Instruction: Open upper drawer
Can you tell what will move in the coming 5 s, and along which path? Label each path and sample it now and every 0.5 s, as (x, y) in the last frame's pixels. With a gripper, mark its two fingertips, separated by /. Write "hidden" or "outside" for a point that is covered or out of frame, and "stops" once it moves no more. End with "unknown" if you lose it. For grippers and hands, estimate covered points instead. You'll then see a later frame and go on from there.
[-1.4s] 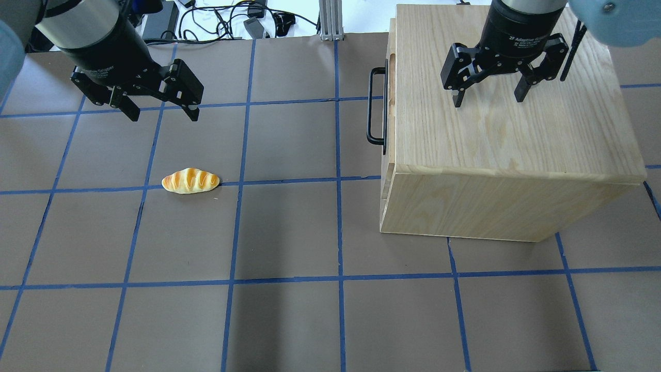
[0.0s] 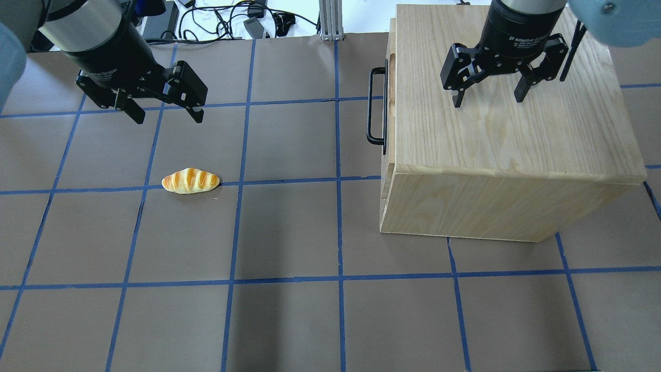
wooden upper drawer with black handle: (487, 107) (487, 107) (487, 107) (487, 107) (487, 107) (487, 107) (487, 107) (485, 107) (472, 107) (455, 107) (435, 106)
robot's left gripper: (146, 120)/(200, 119) (140, 119)/(194, 120) (171, 116)/(221, 107) (270, 113)/(310, 89) (323, 120)/(361, 95) (339, 127)/(377, 104) (341, 128)/(380, 107) (339, 130)/(377, 111) (321, 128)/(361, 114) (300, 124)/(340, 111) (283, 120)/(322, 108)

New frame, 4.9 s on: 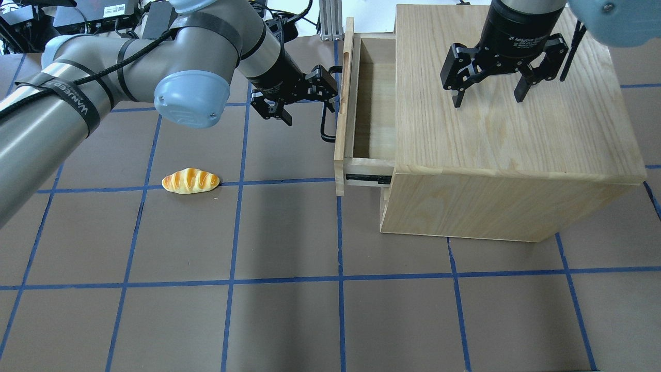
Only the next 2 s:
wooden upper drawer with black handle: (442, 106) (415, 106) (403, 105) (400, 105) (397, 105)
robot's left gripper: (288, 120)/(327, 108) (264, 119)/(303, 108) (249, 118)/(288, 106) (242, 114)/(283, 102) (185, 108)/(235, 102)

